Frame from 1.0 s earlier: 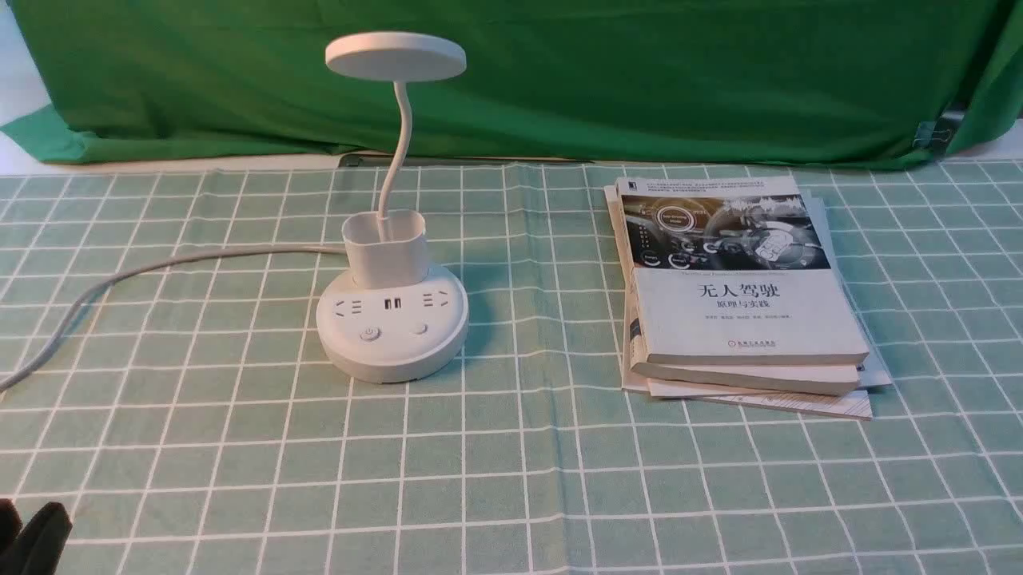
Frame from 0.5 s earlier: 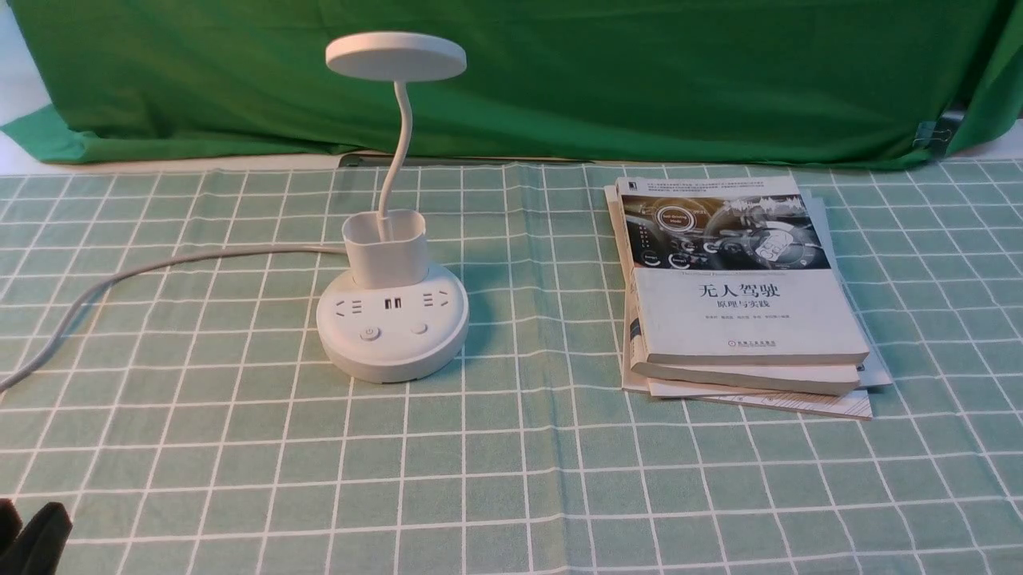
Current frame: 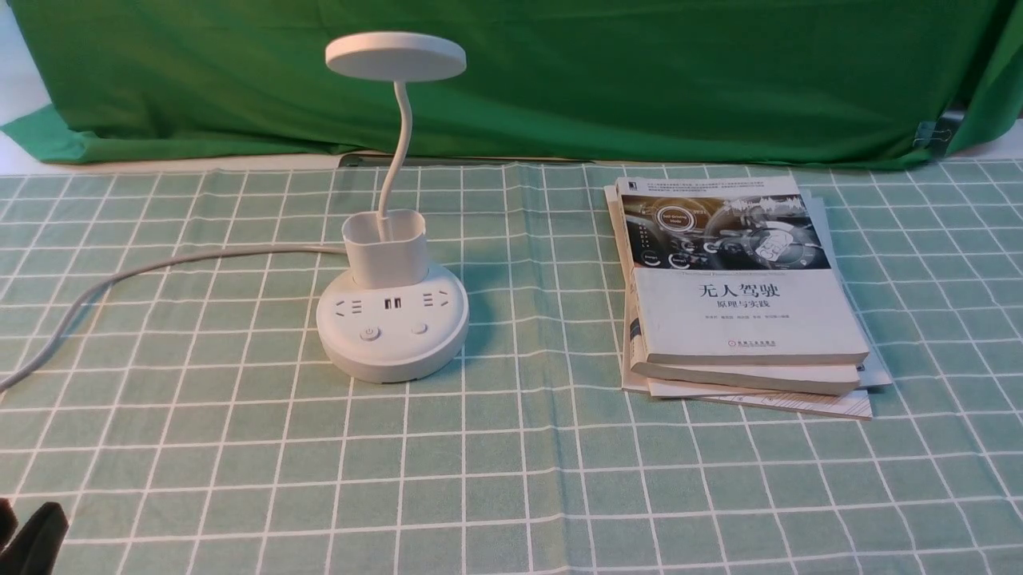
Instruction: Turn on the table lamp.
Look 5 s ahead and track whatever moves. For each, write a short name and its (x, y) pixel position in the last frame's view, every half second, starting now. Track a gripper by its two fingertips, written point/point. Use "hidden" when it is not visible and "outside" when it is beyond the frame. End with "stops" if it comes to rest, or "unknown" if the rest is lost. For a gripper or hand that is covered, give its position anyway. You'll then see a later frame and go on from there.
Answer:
robot's left gripper: (25, 503)/(69, 510) outside outside outside (334, 324)/(335, 324) (451, 330)/(451, 330) (448, 338)/(448, 338) (450, 350)/(450, 350) (462, 344)/(463, 345) (522, 471)/(522, 471) (318, 388)/(319, 388)

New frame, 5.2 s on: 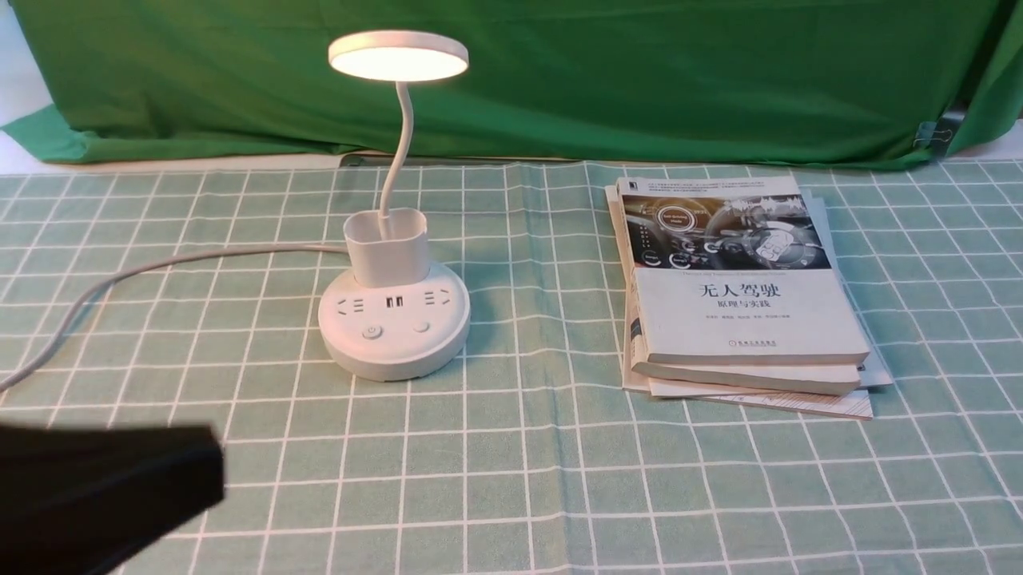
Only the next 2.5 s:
robot's left gripper: (230, 470)/(231, 471) (62, 424)/(62, 424) (61, 513)/(62, 513) (46, 512)/(46, 512) (40, 505)/(40, 505) (40, 505)/(40, 505)

